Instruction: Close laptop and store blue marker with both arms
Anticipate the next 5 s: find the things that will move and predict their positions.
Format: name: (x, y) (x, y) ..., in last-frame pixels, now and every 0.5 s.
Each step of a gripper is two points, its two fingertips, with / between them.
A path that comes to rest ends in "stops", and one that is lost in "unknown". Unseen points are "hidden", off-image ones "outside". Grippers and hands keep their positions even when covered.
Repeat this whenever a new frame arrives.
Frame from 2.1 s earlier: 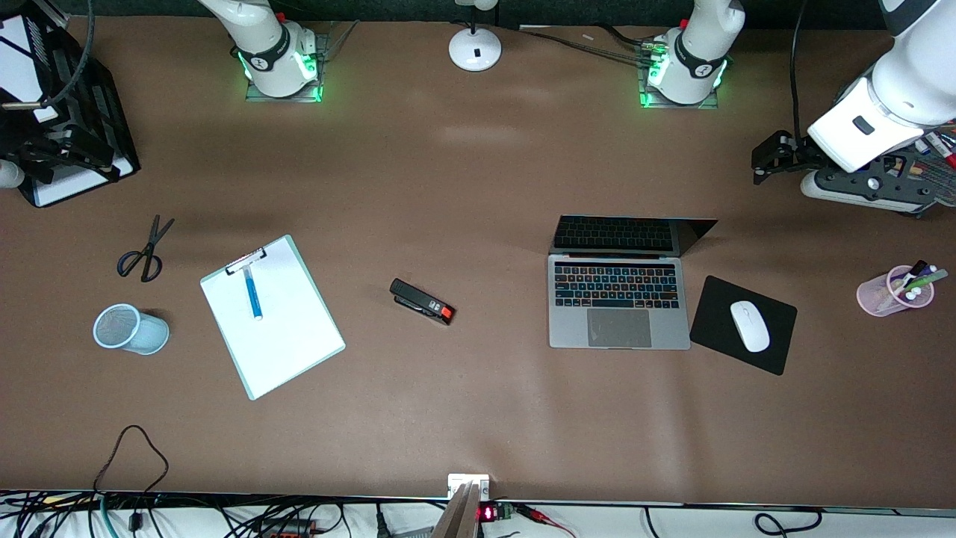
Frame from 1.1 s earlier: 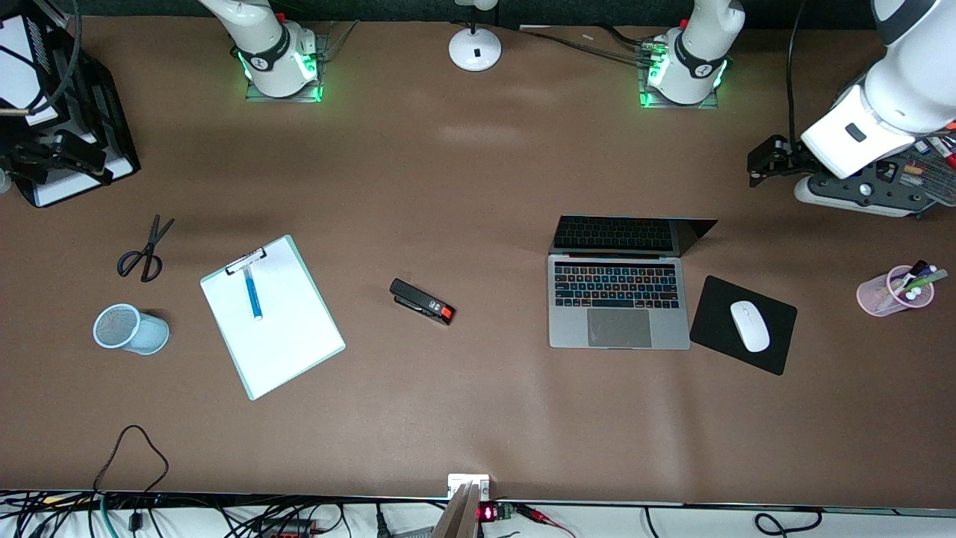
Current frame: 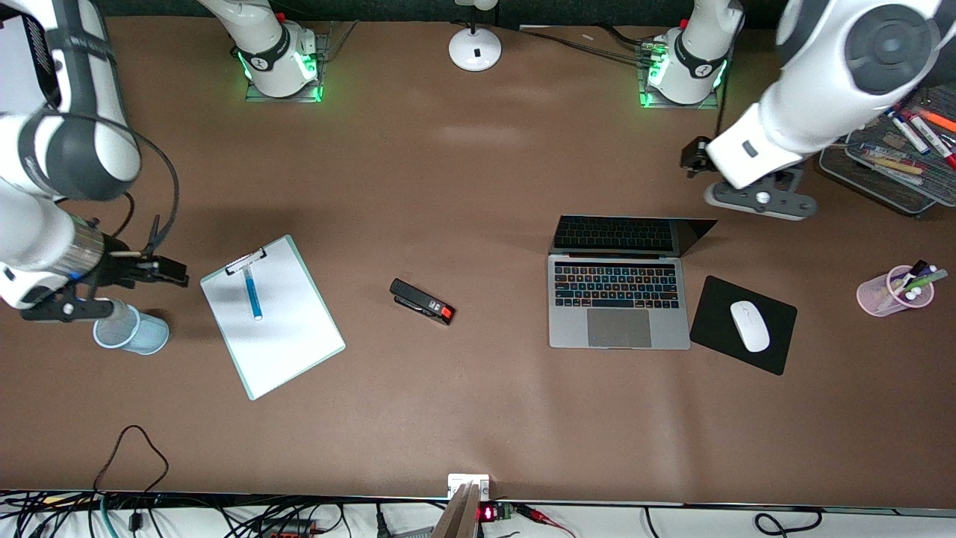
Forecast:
blue marker: (252, 291) (252, 291) (252, 291) (252, 291) (252, 291) (252, 291) (252, 291) (248, 293) (242, 295) (221, 298) (179, 302)
robot's left gripper: (691, 172)/(745, 181) (646, 172)/(682, 178) (657, 170)/(661, 170) (648, 184)/(650, 185) (638, 206)/(640, 206) (645, 229)/(646, 229) (639, 244)/(640, 245) (638, 261)/(639, 261) (635, 273)/(636, 274) (629, 289)/(630, 289) (627, 308)/(627, 308)
robot's right gripper: (135, 284)/(184, 282) (182, 307)/(225, 300) (215, 315)/(256, 305) (237, 320)/(271, 310) (243, 322)/(266, 316) (245, 322)/(266, 315) (249, 321)/(262, 317) (251, 320)/(260, 318) (250, 321)/(257, 319) (227, 336)/(235, 333) (182, 335)/(190, 330)

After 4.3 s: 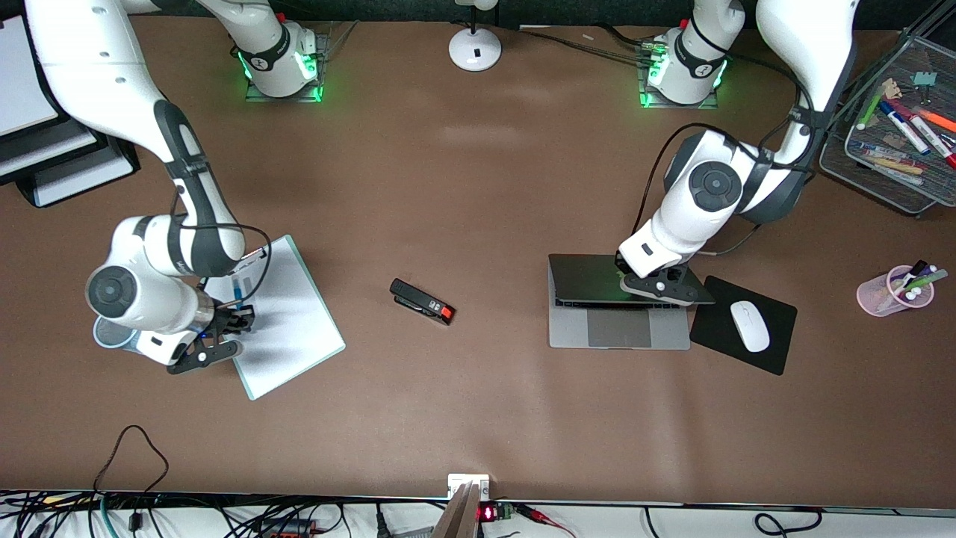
blue marker: (239, 296) (197, 300) (155, 305) (113, 309) (105, 294) (97, 284) (99, 298) (108, 307) (112, 313) (114, 319) (115, 322)
robot's left gripper: (634, 279)/(634, 279) (628, 301)/(628, 302) (624, 314)/(624, 314) (622, 322)/(622, 322) (620, 325)/(620, 325) (621, 331)/(621, 332) (627, 332)/(633, 334) (643, 291)/(669, 299) (656, 243)/(707, 256) (692, 209)/(750, 222) (739, 191)/(799, 208)
robot's right gripper: (240, 330)/(247, 328) (201, 337)/(209, 333) (167, 333)/(174, 327) (123, 320)/(130, 311) (113, 292)/(118, 283) (100, 283)/(104, 274) (94, 297)/(98, 288) (111, 309)/(114, 301) (113, 312)/(117, 304) (113, 319)/(117, 311) (118, 320)/(122, 312)

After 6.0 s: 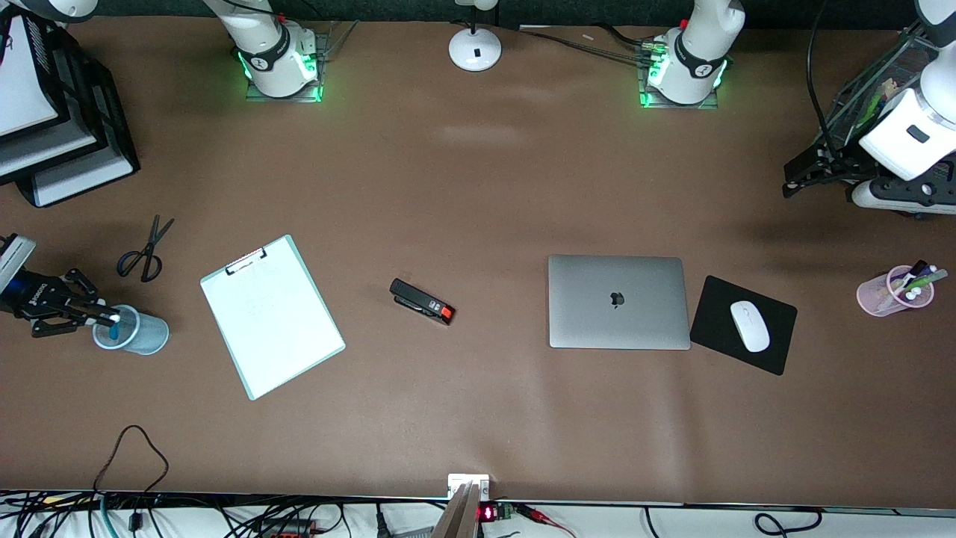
robot's right gripper: (117, 323)/(121, 316) (121, 321)/(124, 313) (122, 319)/(125, 311) (124, 318)/(128, 310) (129, 317)/(133, 309) (128, 320)/(132, 313) (124, 328)/(134, 306) (92, 338)/(114, 296) (51, 318)/(75, 271) (29, 302)/(57, 252) (50, 297)/(82, 248)

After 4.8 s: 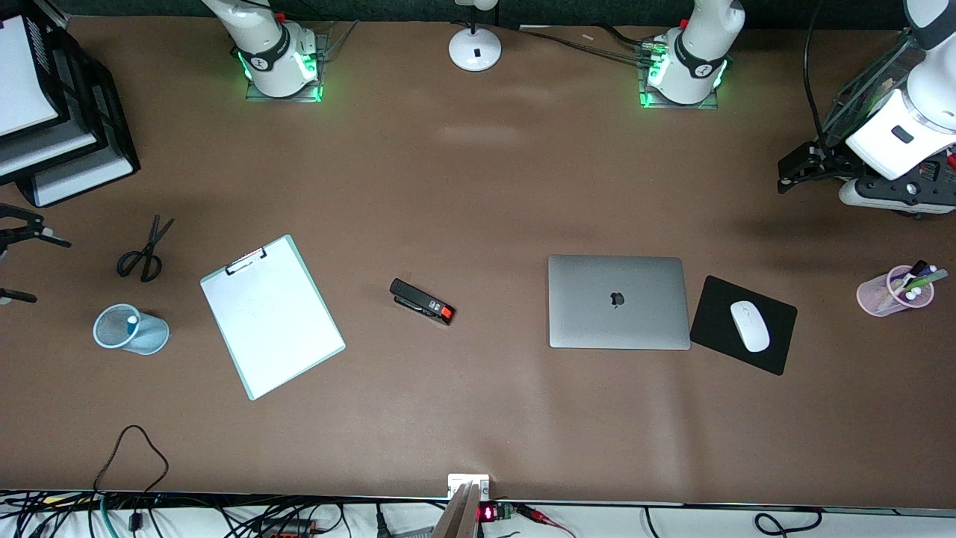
robot's right gripper: (39, 298)/(70, 248) (75, 295)/(111, 251) (102, 275)/(151, 248) (88, 238)/(143, 229) (64, 218)/(123, 213) (63, 210)/(121, 209) (62, 198)/(119, 204) (46, 184)/(107, 189) (48, 186)/(107, 191) (33, 164)/(95, 170) (35, 162)/(97, 166)

